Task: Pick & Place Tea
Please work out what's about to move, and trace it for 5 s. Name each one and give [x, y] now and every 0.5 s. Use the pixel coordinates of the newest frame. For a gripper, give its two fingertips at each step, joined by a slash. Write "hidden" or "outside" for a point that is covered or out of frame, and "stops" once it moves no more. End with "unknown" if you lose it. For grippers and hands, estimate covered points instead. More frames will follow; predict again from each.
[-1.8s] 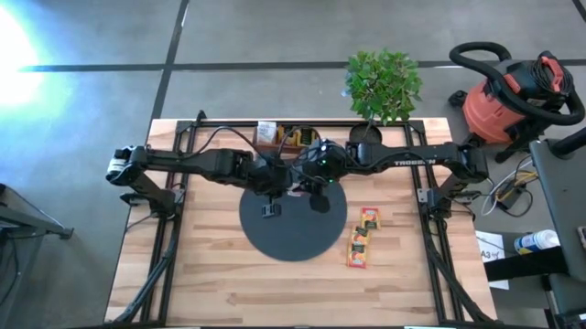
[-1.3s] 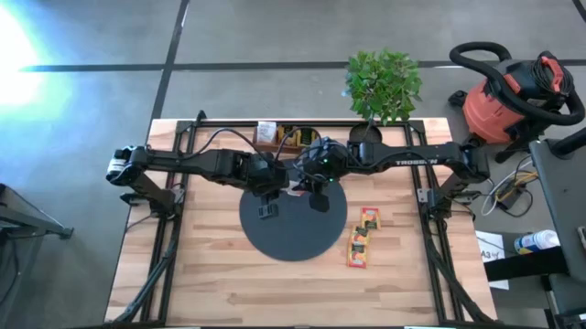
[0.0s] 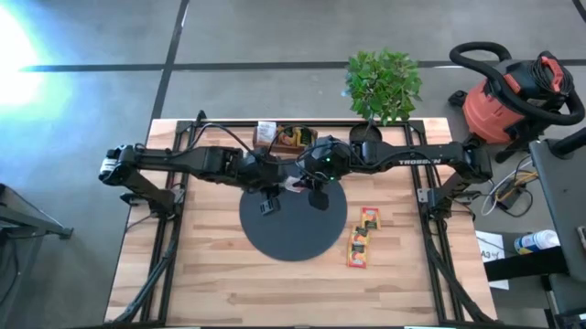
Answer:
white and red tea packet: [293, 185] [291, 182] [288, 181] [284, 177] [277, 168] [274, 161] [273, 159] [274, 156] [273, 173] [276, 182] [280, 181]
robot's left gripper: [283, 182]/[285, 189] [283, 180]/[285, 187] [275, 172]/[278, 179] [273, 169]/[276, 175] [264, 166]/[266, 170] [268, 166]/[269, 170] [272, 167]/[272, 167] [272, 166]/[272, 166] [269, 184]/[269, 184] [268, 185]/[268, 185] [274, 184]/[274, 184]
robot's right gripper: [294, 185]/[294, 185] [292, 184]/[292, 184] [290, 182]/[290, 182] [285, 179]/[285, 179] [277, 168]/[277, 168] [275, 163]/[275, 163] [274, 160]/[274, 160] [276, 167]/[278, 163] [286, 174]/[288, 162] [287, 182]/[287, 171] [288, 182]/[289, 174]

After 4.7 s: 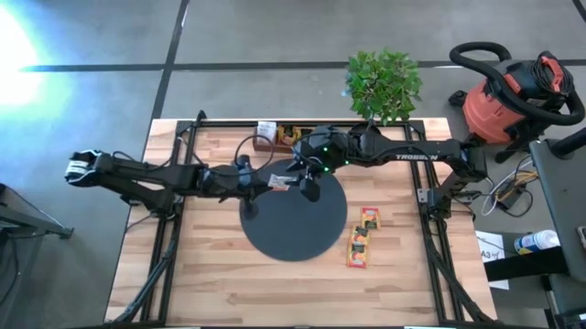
white and red tea packet: [279, 183] [281, 179] [281, 175] [284, 176] [284, 178] [279, 171] [273, 163] [263, 146] [260, 138] [263, 133] [264, 133]
robot's left gripper: [272, 187]/[272, 187] [274, 184]/[274, 184] [273, 177]/[275, 181] [273, 170]/[276, 177] [280, 171]/[282, 178] [282, 177]/[283, 180] [280, 175]/[280, 175] [259, 149]/[259, 149] [254, 135]/[254, 135] [262, 130]/[262, 130] [263, 128]/[263, 128]
robot's right gripper: [286, 183]/[287, 171] [288, 179]/[289, 175] [289, 173]/[289, 173] [292, 176]/[292, 176] [292, 177]/[292, 177] [292, 176]/[292, 176] [292, 177]/[292, 175] [296, 166]/[300, 156] [299, 168]/[303, 158] [299, 166]/[303, 159] [300, 163]/[304, 156]

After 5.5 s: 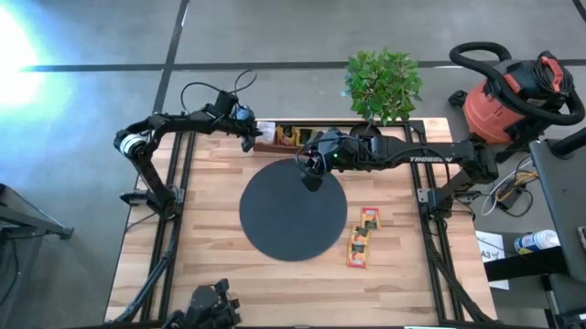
robot's left gripper: [263, 134]/[263, 134] [259, 128]/[260, 132] [253, 120]/[256, 124] [279, 163]/[280, 168] [282, 196]/[282, 202] [294, 219]/[294, 225] [315, 241]/[314, 247] [345, 260]/[346, 266] [354, 263]/[356, 269] [351, 255]/[354, 260] [351, 251]/[354, 257]
robot's right gripper: [300, 161]/[305, 155] [301, 161]/[305, 155] [313, 169]/[317, 162] [343, 197]/[346, 190] [362, 225]/[365, 219] [370, 251]/[374, 246] [368, 248]/[372, 244] [365, 248]/[369, 243] [366, 251]/[369, 246] [363, 253]/[366, 249] [364, 252]/[366, 250]

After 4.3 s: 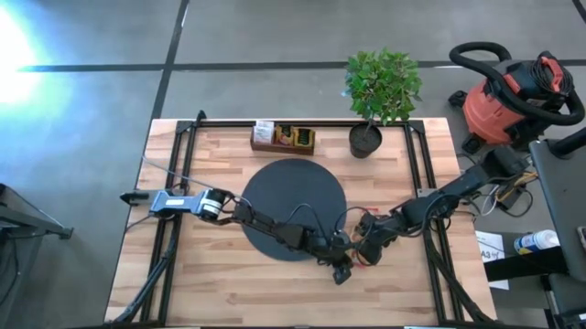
yellow and red tea packet: [358, 255] [360, 253] [360, 252] [353, 240] [328, 213] [301, 185] [281, 148] [280, 139] [283, 138] stops
robot's left gripper: [350, 260]/[353, 266] [351, 251]/[354, 257] [350, 253]/[353, 259] [335, 245]/[338, 252] [297, 208]/[303, 212] [248, 176]/[254, 177] [233, 169]/[238, 170] [229, 162]/[234, 163] [228, 159]/[233, 160] stops
robot's right gripper: [363, 252]/[366, 247] [363, 253]/[366, 249] [365, 249]/[365, 249] [361, 242]/[361, 242] [339, 220]/[339, 220] [311, 184]/[311, 184] [283, 147]/[283, 147] [284, 138]/[284, 138] [289, 137]/[289, 137] stops

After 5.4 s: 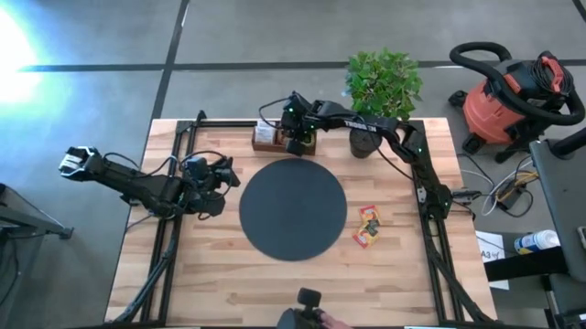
yellow and red tea packet: [366, 235] [366, 235] [366, 235] [366, 235] [366, 235] [366, 235] [363, 237] [359, 235] [347, 222] [333, 219] [329, 222]
robot's left gripper: [226, 156]/[232, 157] [229, 160]/[234, 161] [254, 175]/[257, 178] [292, 200]/[295, 205] [330, 221]/[332, 227] [352, 233]/[354, 239] [349, 236]/[351, 241] [350, 232]/[352, 238] [344, 211]/[347, 218] [299, 177]/[304, 182] [274, 184]/[278, 187]
robot's right gripper: [290, 135]/[291, 133] [293, 145]/[293, 143] [333, 193]/[334, 191] [369, 223]/[371, 220] [376, 234]/[383, 230] [373, 237]/[379, 233] [370, 238]/[374, 234] [366, 237]/[366, 237] [361, 224]/[361, 224] [342, 192]/[342, 192] [326, 189]/[326, 189]

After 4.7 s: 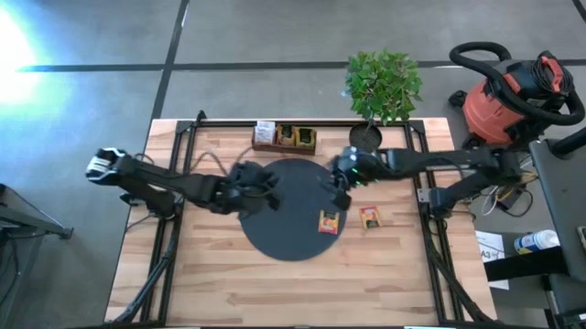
yellow and red tea packet: [329, 222] [329, 222] [329, 222] [330, 223] [329, 223] [328, 222] [327, 220] [323, 206] [300, 174] [284, 144] [283, 136]
robot's left gripper: [277, 173]/[282, 176] [293, 197]/[297, 200] [319, 224]/[323, 229] [322, 228]/[325, 233] [319, 226]/[323, 231] [320, 224]/[323, 229] [321, 223]/[324, 228] [315, 209]/[319, 214] [267, 168]/[273, 171] [232, 151]/[238, 153] [223, 148]/[229, 150]
robot's right gripper: [329, 183]/[329, 183] [337, 198]/[337, 198] [341, 210]/[341, 210] [339, 213]/[341, 210] [338, 217]/[341, 214] [334, 218]/[337, 215] [331, 215]/[332, 214] [329, 201]/[329, 201] [304, 175]/[304, 175] [284, 143]/[284, 143] [284, 134]/[284, 134]

